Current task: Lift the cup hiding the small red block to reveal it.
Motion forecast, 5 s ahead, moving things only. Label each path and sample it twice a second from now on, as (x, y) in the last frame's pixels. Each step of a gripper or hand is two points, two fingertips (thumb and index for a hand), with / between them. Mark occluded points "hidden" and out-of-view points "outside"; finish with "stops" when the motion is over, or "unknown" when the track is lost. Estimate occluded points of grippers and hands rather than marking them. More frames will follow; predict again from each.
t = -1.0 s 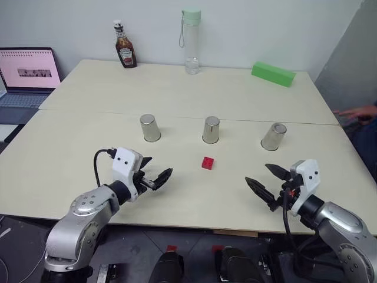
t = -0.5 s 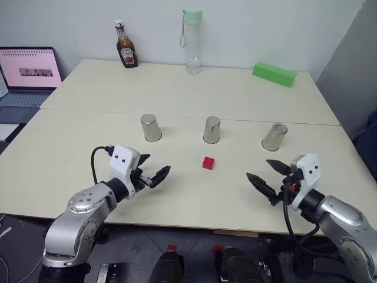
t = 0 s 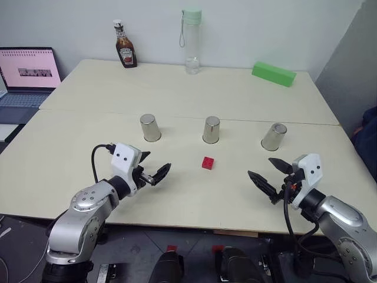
small red block: (207, 163) (207, 163) (207, 163) hidden hidden hidden hidden hidden hidden hidden (269, 140)
steel cup: (211, 130) (211, 130) (210, 141) (207, 149) (223, 131) (253, 126) hidden (273, 137) (272, 136) (270, 135) (279, 127)
steel cup: (274, 137) (274, 137) (274, 137) (274, 137) (262, 138) (232, 139) (210, 131) (209, 131) (208, 131) stops
left gripper: (151, 152)/(171, 163) (150, 152)/(171, 163) (150, 151)/(171, 163) (150, 151)/(170, 162) (150, 150)/(171, 161) (150, 149)/(171, 159) (152, 149)/(172, 159) (161, 152)/(179, 165) (177, 151)/(193, 169) (194, 150)/(206, 173) (193, 149)/(206, 171)
right gripper: (268, 158)/(247, 171) (269, 156)/(247, 169) (270, 157)/(248, 169) (270, 155)/(249, 167) (270, 155)/(249, 166) (270, 154)/(249, 166) (274, 154)/(252, 166) (287, 154)/(264, 163) (283, 143)/(262, 148) (279, 131)/(259, 133) (290, 124)/(270, 126)
hand on the left: outside (347, 123)/(338, 121) (226, 138)/(203, 133) (217, 155)/(197, 153) (231, 137)/(212, 135) (261, 131)/(240, 128) outside (286, 146)/(256, 135) outside outside outside
hand on the right: outside outside outside outside (315, 134)/(303, 142) (239, 131)/(225, 136) (239, 122)/(226, 128) (328, 81)/(316, 86) outside outside outside

